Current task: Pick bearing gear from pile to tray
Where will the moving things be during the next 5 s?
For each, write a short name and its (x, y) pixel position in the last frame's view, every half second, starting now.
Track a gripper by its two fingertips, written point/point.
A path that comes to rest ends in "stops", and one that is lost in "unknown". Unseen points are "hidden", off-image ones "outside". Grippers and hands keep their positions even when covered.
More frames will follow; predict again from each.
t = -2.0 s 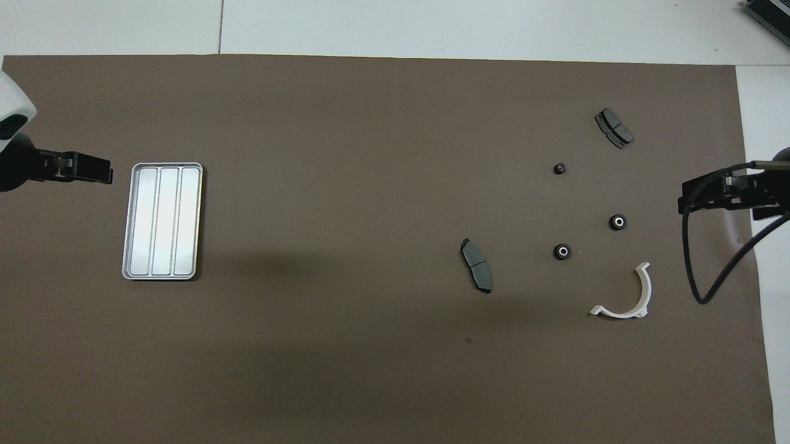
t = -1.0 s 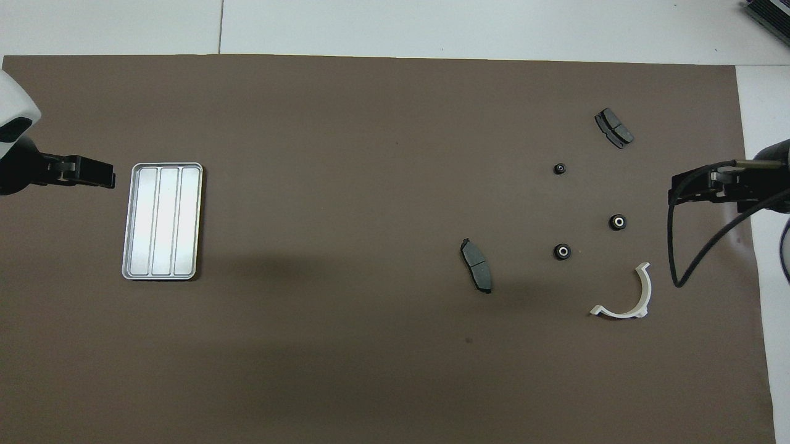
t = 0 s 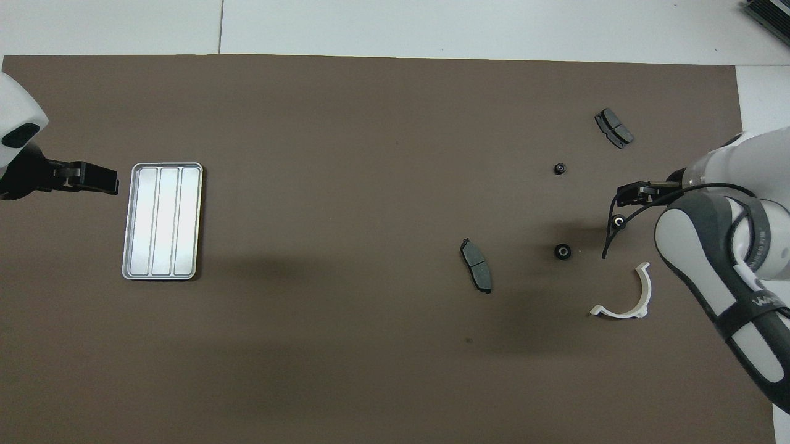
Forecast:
robot's left gripper: (107, 184)/(42, 183) (108, 186)/(44, 184) (108, 186)/(44, 184) (108, 186)/(44, 184) (108, 186)/(44, 184) (108, 186)/(44, 184) (108, 186)/(44, 184) (108, 186)/(44, 184) (109, 186)/(45, 184) (114, 189)/(52, 187) (126, 194)/(65, 193)
robot's right gripper: (668, 204)/(622, 200) (648, 208)/(605, 204) (635, 217)/(601, 213) (624, 217)/(608, 215) (622, 216)/(607, 215) (584, 204)/(568, 201) (511, 197)/(495, 192) (424, 203)/(410, 196) (378, 213)/(365, 205) (359, 233)/(346, 225) (370, 237)/(339, 220)

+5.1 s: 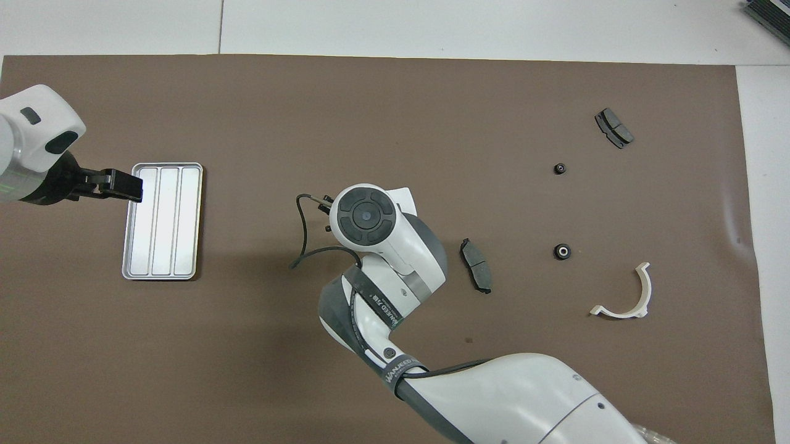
black bearing gear: hidden (348, 237) (348, 237) (348, 237) (348, 237) (348, 237) hidden hidden hidden hidden (215, 204)
robot's left gripper: (131, 193)/(70, 192) (209, 169)/(154, 175) (303, 177)/(255, 185) (356, 203)/(312, 209) (364, 221)/(321, 225) (360, 227)/(326, 230) (356, 231)/(333, 233) (352, 231)/(337, 233) (348, 224)/(332, 226) (293, 199)/(276, 201) (219, 195)/(201, 195)
robot's right gripper: (376, 234)/(339, 212) (456, 218)/(415, 197) (545, 244)/(500, 233) (583, 250)/(539, 246) (586, 254)/(544, 250) (580, 248)/(541, 245) (575, 252)/(543, 250) (565, 250)/(550, 249) (552, 234)/(537, 232) (497, 211)/(482, 206) (398, 215)/(384, 208)

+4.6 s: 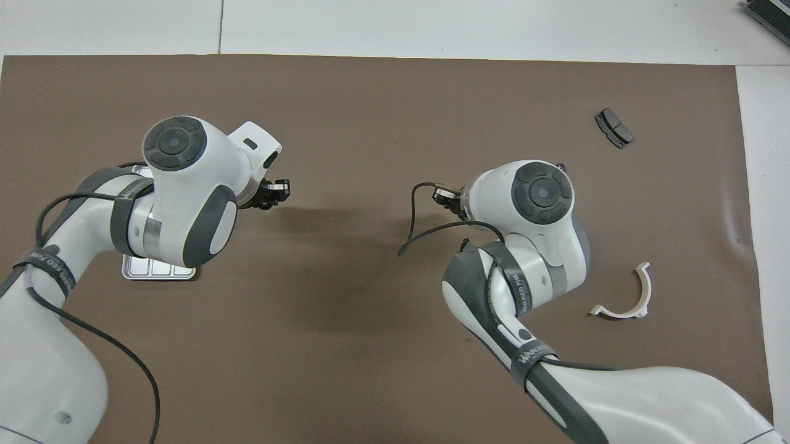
black bearing gear: (264, 203) (195, 205) (169, 220) (171, 221) (173, 221) hidden hidden hidden (173, 221) stops
robot's left gripper: (270, 196)/(254, 198) (200, 198)/(183, 197) (171, 217)/(154, 215) (178, 216)/(141, 210) (206, 204)/(168, 200) (294, 200)/(256, 203) (360, 193)/(326, 201) (390, 215)/(359, 221) (383, 215)/(355, 220) (379, 218)/(355, 222) (373, 218)/(357, 221)
robot's right gripper: (468, 209)/(453, 203) (385, 219)/(371, 212) (378, 227)/(364, 220) (394, 225)/(361, 209) (485, 181)/(444, 164) (561, 167)/(519, 153) (586, 163)/(546, 153) (576, 168)/(543, 160) (570, 166)/(552, 162) (562, 163)/(552, 160) (532, 154)/(521, 151)

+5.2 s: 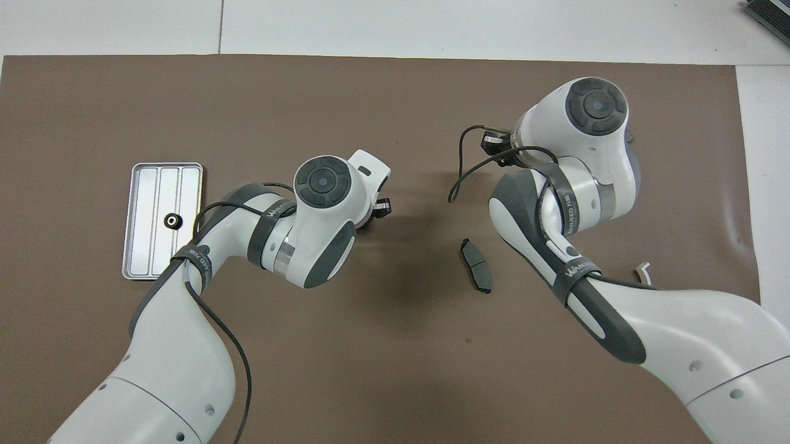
black bearing gear: hidden (313, 205) (220, 208) (135, 223) (142, 234) (142, 234) hidden (142, 234) stops
robot's left gripper: (360, 210)/(345, 213) (293, 196)/(277, 197) (195, 205)/(179, 202) (132, 222)/(117, 216) (140, 228)/(120, 220) (171, 216)/(130, 205) (272, 214)/(234, 214) (358, 201)/(326, 207) (374, 210)/(345, 214) (377, 224)/(350, 227) (377, 230)/(355, 233)
robot's right gripper: (502, 162)/(492, 158) (421, 198)/(411, 194) (378, 228)/(368, 225) (381, 230)/(356, 222) (435, 194)/(393, 177) (553, 175)/(505, 159) (660, 184)/(600, 173) (722, 203)/(653, 198) (726, 216)/(656, 212) stops

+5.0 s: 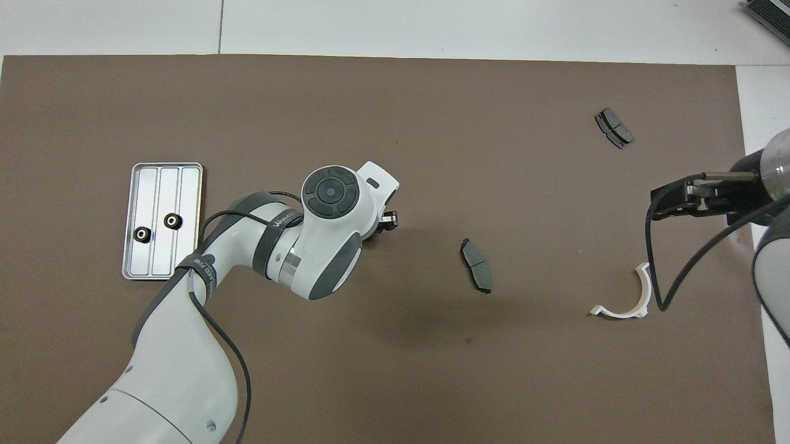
small black bearing gear: hidden hidden hidden hidden hidden (172, 211) (161, 236) (159, 244) stops
robot's left gripper: (377, 230)/(355, 233) (373, 231)/(358, 233) (368, 229)/(357, 230) (324, 201)/(313, 203) (246, 197)/(234, 197) (177, 208)/(166, 206) (155, 233)/(145, 230) (164, 241)/(137, 232) (128, 202)/(81, 188) (97, 198)/(38, 191) (69, 205)/(3, 197)

